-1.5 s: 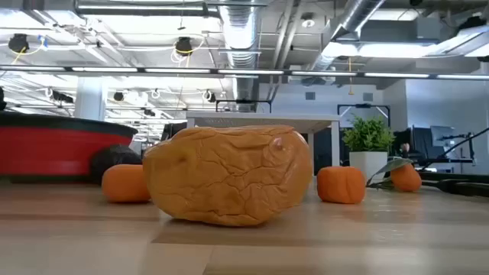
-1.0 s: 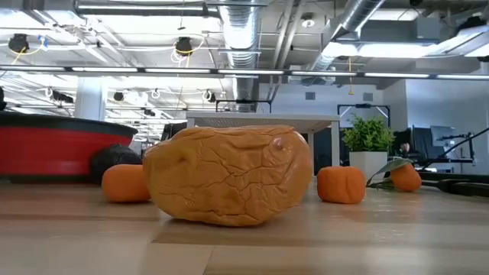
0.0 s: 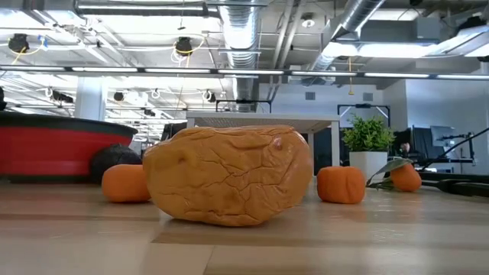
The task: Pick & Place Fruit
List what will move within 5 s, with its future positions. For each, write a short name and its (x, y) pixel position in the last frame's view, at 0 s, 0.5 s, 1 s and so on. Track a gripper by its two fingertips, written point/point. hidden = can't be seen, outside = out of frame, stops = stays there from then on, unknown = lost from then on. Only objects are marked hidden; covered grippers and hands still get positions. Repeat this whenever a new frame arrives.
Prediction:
robot's right gripper: outside outside outside outside outside outside outside outside/(303, 1) outside outside outside

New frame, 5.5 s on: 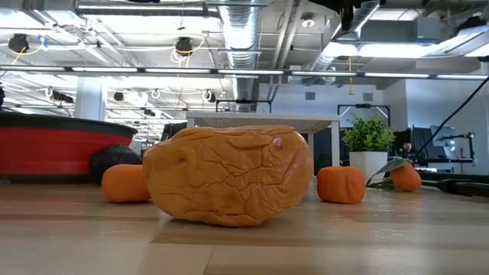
robot's right gripper: outside outside outside outside/(302, 8) outside/(302, 6) outside/(301, 0) outside/(301, 2) outside/(302, 6) outside/(302, 8) outside/(301, 2) outside

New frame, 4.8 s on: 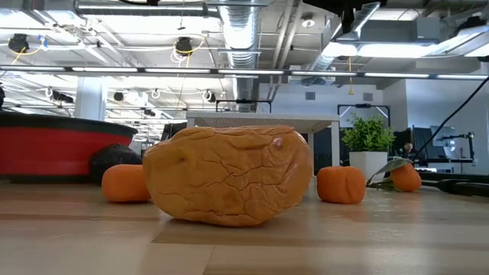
robot's left gripper: outside outside outside outside outside (215, 41)/(218, 32) (170, 47)/(175, 41) (167, 76)/(169, 67) (135, 96)/(137, 88) (86, 114)/(93, 110) (62, 121)/(70, 121)
robot's right gripper: outside outside outside/(301, 3) outside/(302, 12) stops

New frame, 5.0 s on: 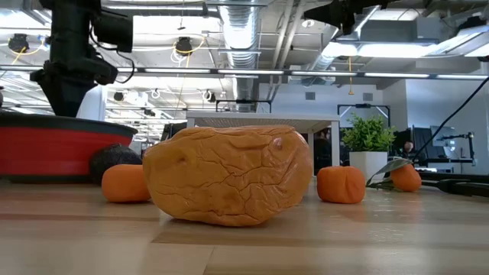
red bowl with black rim: (60, 147) (56, 138) (54, 133) (62, 147) (62, 147) (65, 146) (74, 146) (115, 120) (175, 76) (218, 57) (233, 72)
dark avocado: (117, 164) (117, 164) (117, 164) (117, 164) (117, 164) (117, 164) (125, 164) (133, 164) (139, 163) stops
robot's left gripper: (62, 121)/(70, 121) (48, 135)/(55, 136) (50, 137)/(56, 139) (60, 131)/(66, 132) (63, 132)/(70, 133) (52, 145)/(58, 144) (56, 144)/(58, 144) (107, 105)/(108, 104) (149, 65)/(149, 64) (193, 58)/(194, 57) (204, 78)/(205, 77)

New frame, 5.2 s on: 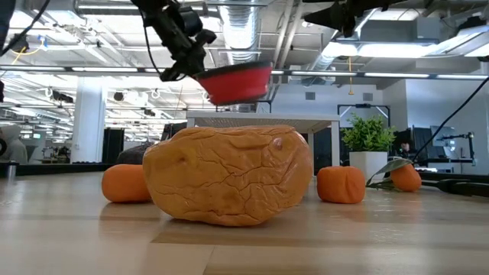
red bowl with black rim: (234, 83) (233, 91) (233, 93) stops
robot's left gripper: (205, 85)/(206, 84) (203, 91)/(204, 90) (202, 96)/(203, 95) (204, 94)/(210, 88) (193, 62)/(200, 54) (197, 2)/outside outside (200, 8)/outside (186, 44)/(180, 28) (186, 89)/(184, 81) (181, 113)/(180, 108)

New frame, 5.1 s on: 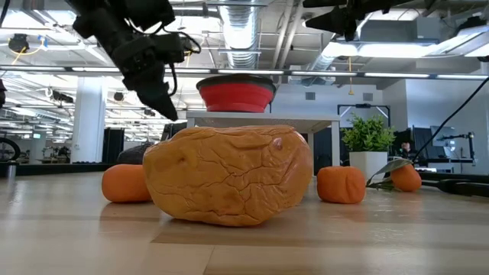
dark avocado: (141, 163) (141, 163) (139, 163) (136, 163) stops
red strawberry: hidden hidden hidden hidden hidden hidden hidden (205, 11) (209, 15) (222, 30) (226, 65)
robot's left gripper: (177, 120)/(176, 116) (172, 154)/(167, 151) (175, 164)/(169, 162) (176, 160)/(166, 157) (173, 171)/(164, 170) (175, 175)/(168, 176) (182, 155)/(176, 153) (211, 39)/(211, 27) (211, 16)/(215, 6) (225, 33)/(231, 26) (229, 68)/(235, 63)

